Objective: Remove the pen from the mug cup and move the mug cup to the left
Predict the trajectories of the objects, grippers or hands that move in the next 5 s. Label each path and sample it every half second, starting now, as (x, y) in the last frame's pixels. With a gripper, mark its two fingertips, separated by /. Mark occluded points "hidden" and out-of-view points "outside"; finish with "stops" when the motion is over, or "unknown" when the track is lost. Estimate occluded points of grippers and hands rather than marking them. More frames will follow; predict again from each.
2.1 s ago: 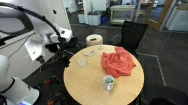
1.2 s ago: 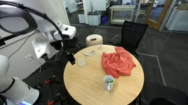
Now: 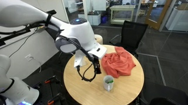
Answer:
gripper: (100, 73)/(98, 63) (100, 74)/(99, 64) (100, 76)/(98, 66) (104, 77)/(102, 68) (108, 79)/(106, 70) (109, 78)/(108, 73) (110, 79)/(109, 74) (110, 81)/(109, 77) (110, 82)/(109, 78) (109, 82)/(109, 79) (109, 83)/(109, 79)

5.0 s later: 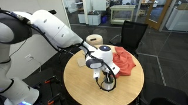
green pen: (109, 83) (109, 83) (109, 83) (110, 83) (110, 81) (111, 76) (110, 71) (105, 64) (97, 63) (93, 66) (92, 66)
gripper: (109, 83)/(109, 79) (110, 84)/(110, 80) (110, 83)/(110, 81) (111, 81)/(110, 80) (111, 80)/(110, 79) (111, 75)/(111, 75) (111, 70)/(110, 69) (105, 62)/(105, 62) (97, 60)/(96, 60) (94, 63)/(94, 63) (93, 64)/(92, 63)

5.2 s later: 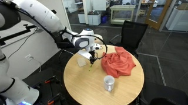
gripper: (93, 64)/(92, 63) (92, 64)/(91, 64) (92, 65)/(92, 65) (95, 65)/(91, 63) (101, 63)/(94, 60) (104, 64)/(97, 60) (104, 71)/(98, 66) (106, 75)/(99, 69) (106, 76)/(99, 70) (108, 76)/(100, 70) (109, 77)/(102, 72)

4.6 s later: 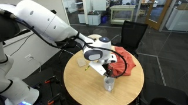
white mug: (109, 83) (109, 83) (109, 83) (109, 83) (109, 83) (110, 83) (108, 82) (105, 77) (101, 71) (99, 68) (98, 67)
gripper: (108, 76)/(100, 71) (110, 78)/(102, 72) (110, 78)/(103, 73) (110, 79)/(103, 74) (107, 79)/(105, 77) (107, 78)/(106, 78) (105, 77)/(105, 77) (103, 74)/(102, 73) (99, 68)/(98, 67) (96, 64)/(95, 64) (95, 66)/(92, 64)

